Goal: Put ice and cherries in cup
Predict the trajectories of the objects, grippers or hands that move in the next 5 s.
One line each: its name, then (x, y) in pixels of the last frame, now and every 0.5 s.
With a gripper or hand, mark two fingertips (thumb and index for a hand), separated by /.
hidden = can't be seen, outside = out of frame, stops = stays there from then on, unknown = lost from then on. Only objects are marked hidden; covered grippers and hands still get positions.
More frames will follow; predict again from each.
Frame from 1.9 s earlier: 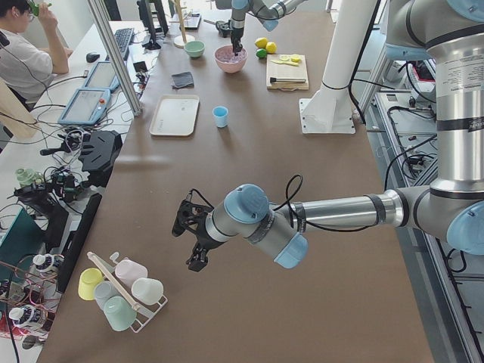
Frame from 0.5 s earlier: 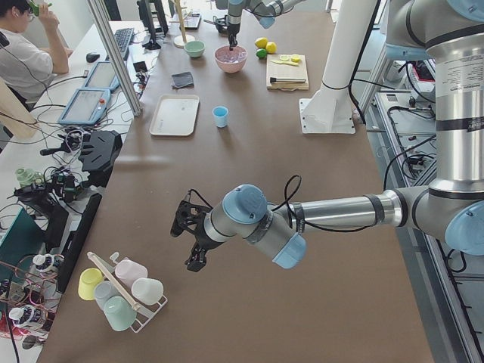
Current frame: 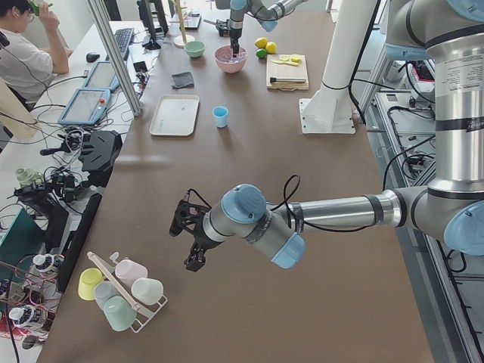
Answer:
clear ice cube: hidden hidden hidden hidden hidden hidden (234, 59) (228, 54) (220, 46) (210, 50) (201, 59)
robot's right gripper: (235, 57)/(232, 49) (235, 59)/(234, 49) (236, 60)/(235, 51) (236, 60)/(235, 53) (236, 60)/(235, 53) (236, 62)/(236, 57) (234, 61)/(234, 58) (230, 55)/(230, 52) (221, 47)/(221, 44) (205, 44)/(205, 41) (197, 60)/(197, 57)

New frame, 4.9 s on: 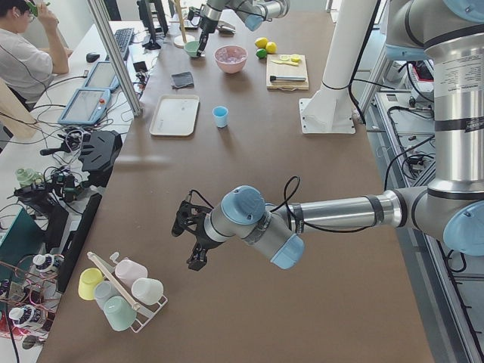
clear ice cube: (201, 55) (201, 79) (207, 92) (213, 104) hidden hidden hidden hidden hidden hidden hidden
person's hand: (37, 8)/(42, 2) (36, 9)/(41, 2) (31, 12)/(36, 5) (25, 15)/(30, 8) stops
robot's left gripper: (190, 261)/(198, 233) (192, 261)/(199, 233) (193, 261)/(200, 233) (193, 262)/(201, 235) (194, 263)/(201, 236) (190, 260)/(198, 233) (175, 244)/(184, 217) (162, 216)/(169, 190) (165, 203)/(173, 180) (174, 222)/(179, 200) (182, 214)/(189, 194)
robot's right gripper: (198, 57)/(198, 54) (195, 78)/(195, 76) (207, 95)/(207, 93) (208, 105)/(207, 103) (208, 108)/(208, 105) (210, 106)/(208, 100) (201, 82)/(199, 76) (200, 43)/(198, 38) (208, 25)/(205, 19) (216, 18)/(213, 12) (219, 16)/(216, 10)

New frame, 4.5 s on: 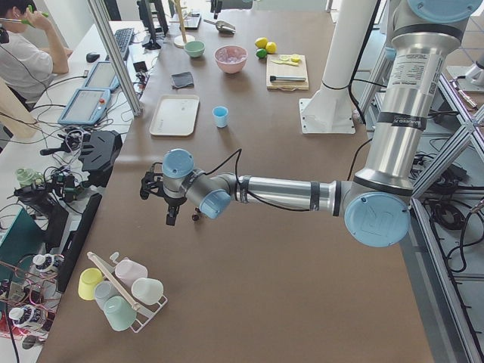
robot's left gripper: (174, 223)/(179, 201) (182, 213)/(189, 193) (188, 209)/(196, 191) (189, 223)/(195, 206) (190, 225)/(195, 210) stops

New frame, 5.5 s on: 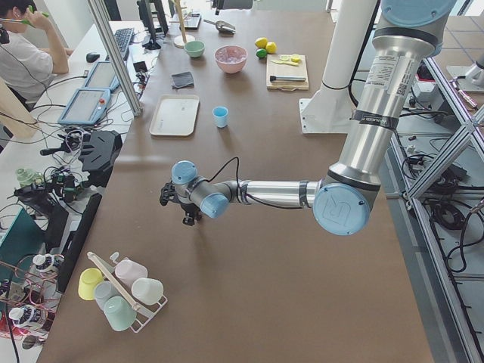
dark red cherries: (197, 214) (190, 201) (185, 193) hidden hidden hidden hidden hidden hidden hidden hidden
person's hand: (25, 15)/(29, 8) (25, 15)/(29, 8) (25, 15)/(29, 8) (25, 15)/(29, 8) (25, 15)/(29, 8) (25, 15)/(29, 8) (27, 14)/(32, 7) (31, 13)/(37, 6) (35, 12)/(41, 5) stops
robot's left gripper: (194, 224)/(197, 213) (194, 216)/(195, 212) (178, 182)/(180, 177) (174, 122)/(175, 119) (195, 107)/(196, 104) (212, 107)/(213, 104) (218, 108)/(219, 105) (214, 109)/(215, 106) (213, 113)/(216, 106) (206, 118)/(212, 103) (182, 152)/(190, 134)

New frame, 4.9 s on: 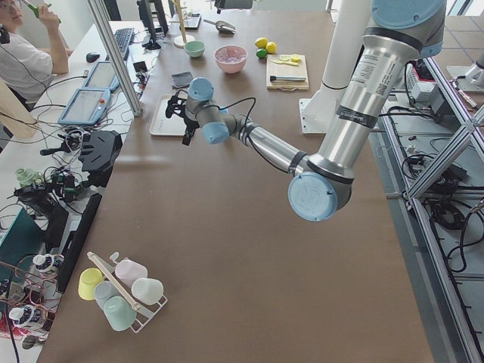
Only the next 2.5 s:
robot's left gripper: (186, 146)/(193, 128) (169, 186)/(177, 166) (162, 225)/(167, 202) (162, 234)/(165, 209) stops

